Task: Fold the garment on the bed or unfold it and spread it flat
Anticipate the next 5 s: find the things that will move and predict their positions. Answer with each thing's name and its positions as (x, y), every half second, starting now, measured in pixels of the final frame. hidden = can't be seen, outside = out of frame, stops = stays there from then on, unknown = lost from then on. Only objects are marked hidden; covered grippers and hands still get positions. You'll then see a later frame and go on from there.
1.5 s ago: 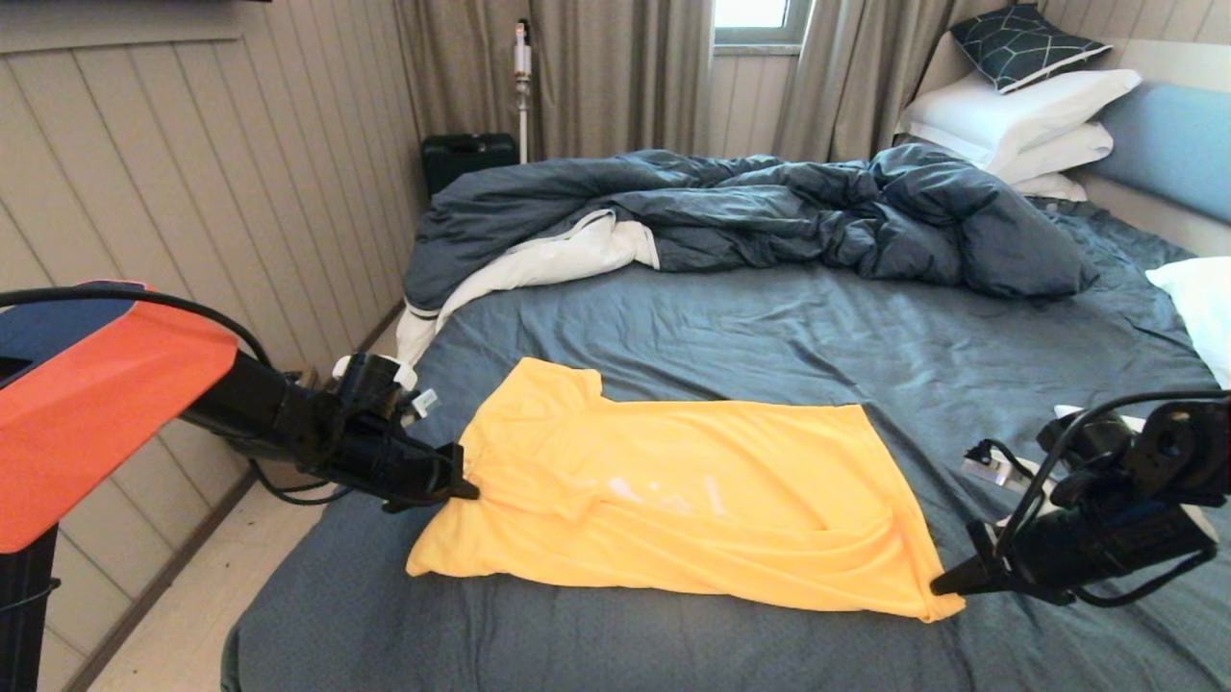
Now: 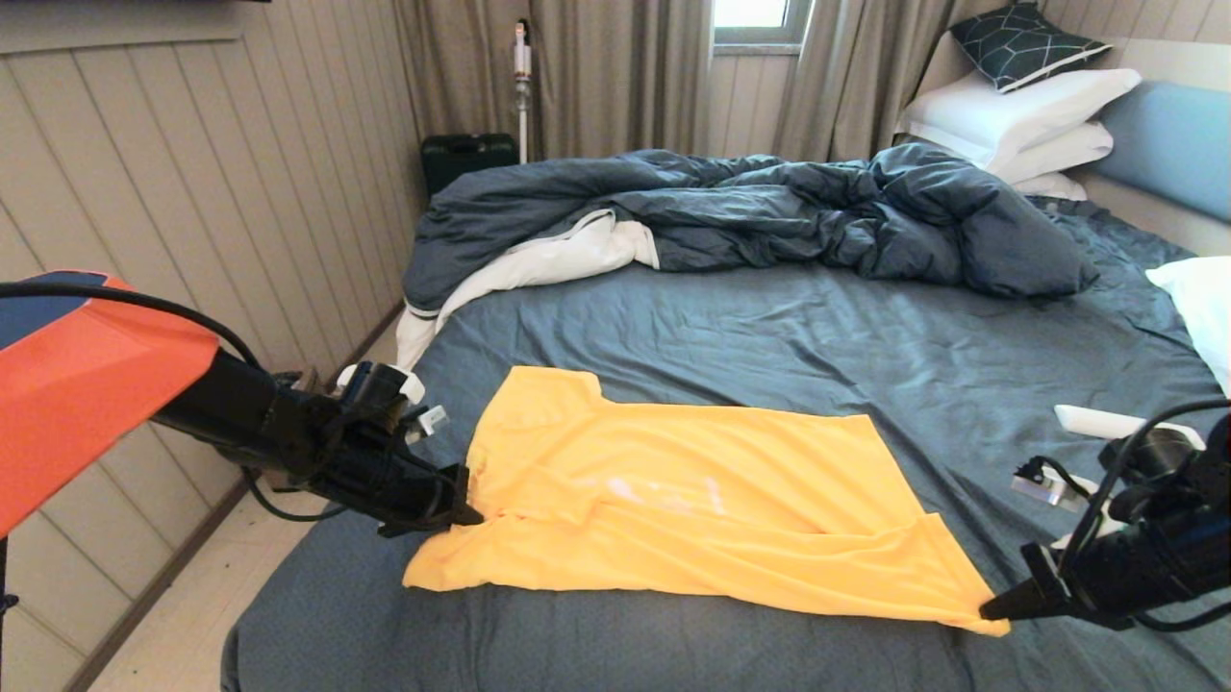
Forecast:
robot's left gripper: (463, 520) (459, 527) (451, 539) (452, 532) (456, 507) (436, 515) (443, 537) (472, 541) (477, 541) stops
robot's right gripper: (1007, 611) (1015, 619) (1035, 631) (1040, 626) (1031, 613) (1026, 612) (1022, 610) (1017, 604) stops

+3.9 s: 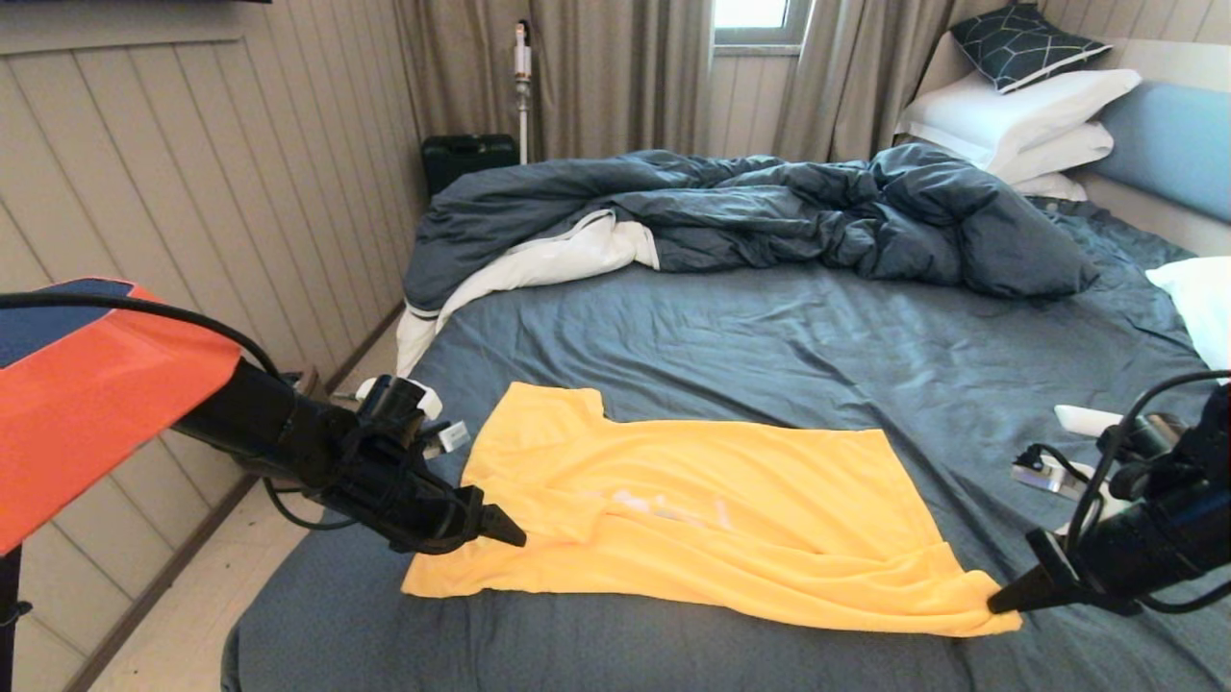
yellow T-shirt: (696, 517) (696, 518) (696, 519) (695, 522) (696, 528) (699, 547) (706, 569) (704, 575) stops
robot's left gripper: (477, 541) (477, 543) (478, 550) (475, 549) (465, 559) (455, 582) (449, 602) (452, 605) (432, 571) (426, 468) (439, 438)
robot's right gripper: (1014, 602) (1013, 598) (1011, 597) (1022, 607) (1036, 612) (1057, 631) (1074, 643) (1060, 642) (1061, 626) (1035, 530) (988, 515)

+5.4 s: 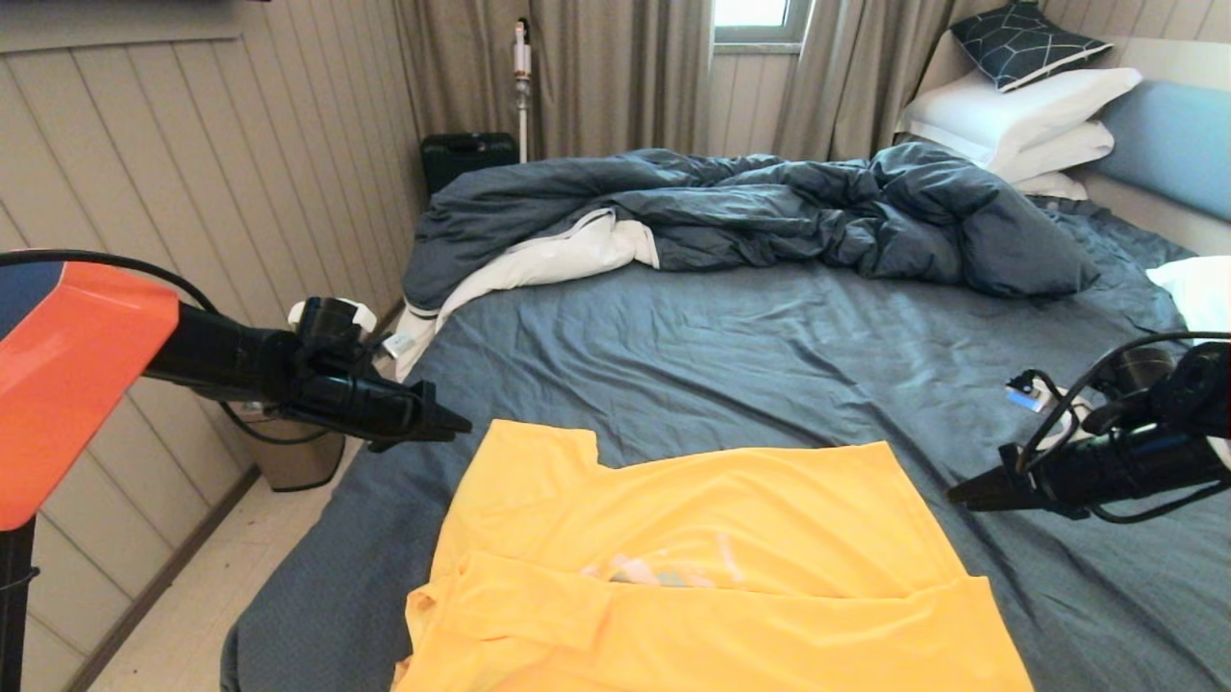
robot's left gripper: (446, 430) (451, 448) (456, 445) (488, 460) (493, 464) (493, 465) (494, 466) (494, 466) (495, 463) (488, 466) (476, 478)
robot's right gripper: (975, 499) (949, 494) (936, 496) (933, 499) (922, 502) (916, 500) (908, 492) (900, 497) (904, 501) (914, 511) (936, 521)

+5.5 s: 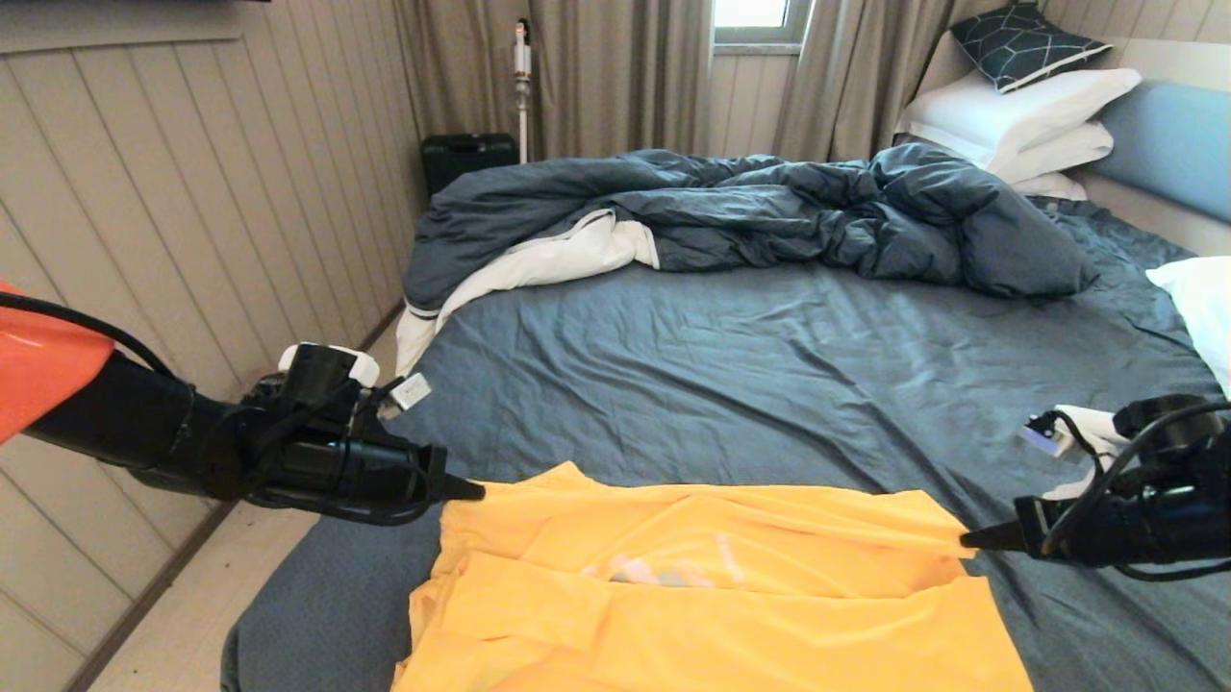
yellow T-shirt: (706, 602) (704, 614) (704, 621) (704, 626) stops
robot's left gripper: (463, 492) (450, 493) (438, 488) (425, 503) (426, 531) (426, 547) (411, 486) (409, 453) (437, 433) (429, 473) (469, 483)
robot's right gripper: (984, 543) (1008, 551) (1024, 550) (1036, 560) (1036, 579) (1030, 586) (1038, 559) (1025, 526) (988, 474) (992, 472) (1007, 482)

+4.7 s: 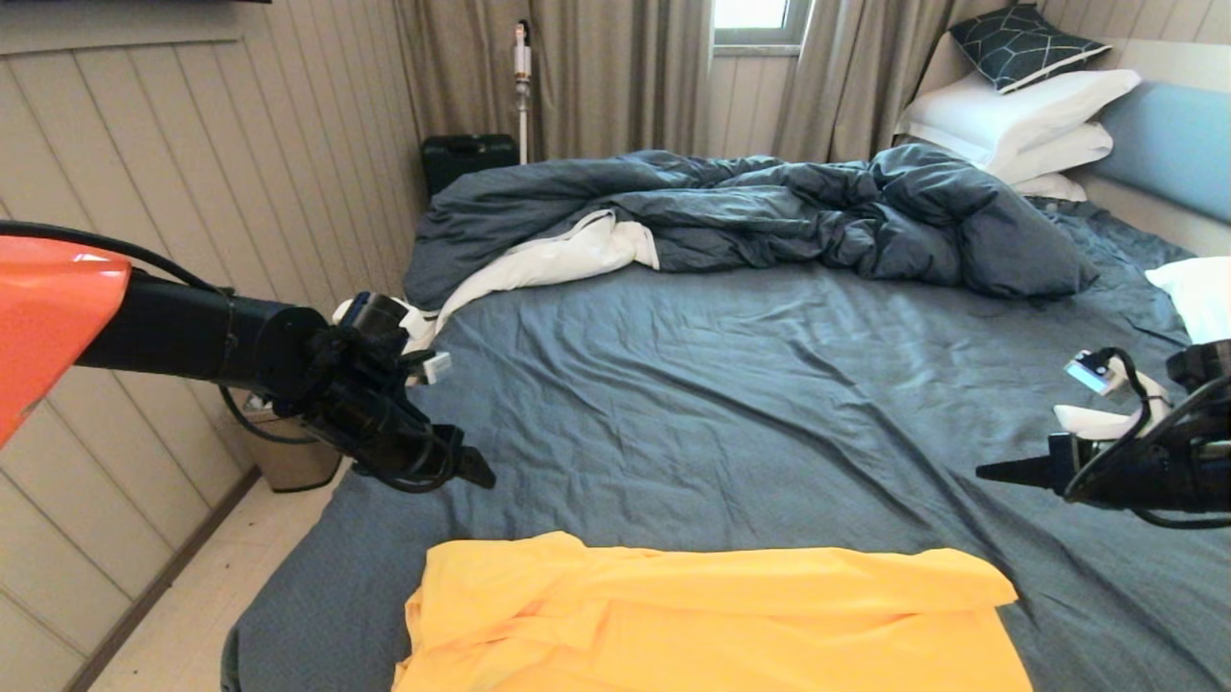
robot's left gripper: (441, 474) (488, 502) (511, 525) (520, 541) (517, 540) (510, 544) (520, 588) (530, 611) (528, 623) (507, 547) (434, 511)
robot's right gripper: (1000, 476) (1009, 485) (1008, 483) (1005, 486) (1003, 488) (1001, 490) (1000, 492) (996, 495) (996, 497) (983, 507) (953, 519)

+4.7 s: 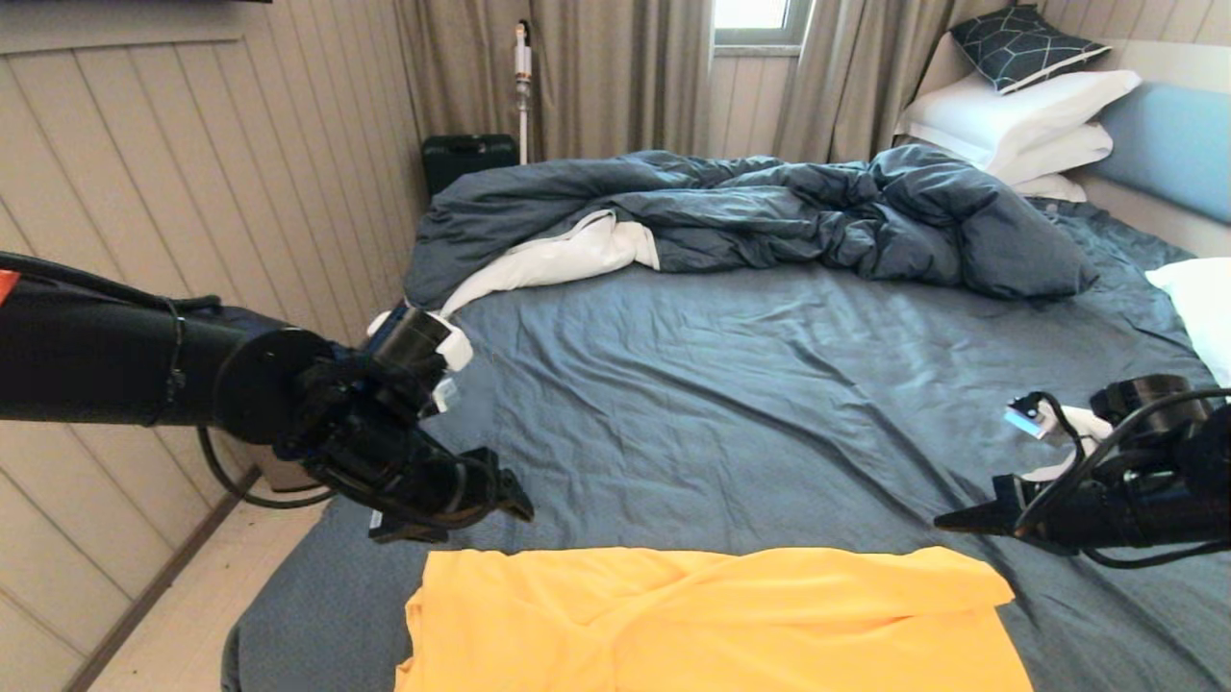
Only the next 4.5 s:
robot's left gripper: (474, 520) (393, 524) (305, 631) outside outside outside outside outside outside outside
robot's right gripper: (959, 524) (952, 522) (968, 537) (991, 538) (981, 560) (988, 548) (980, 551) (966, 563) (965, 575) (978, 599)

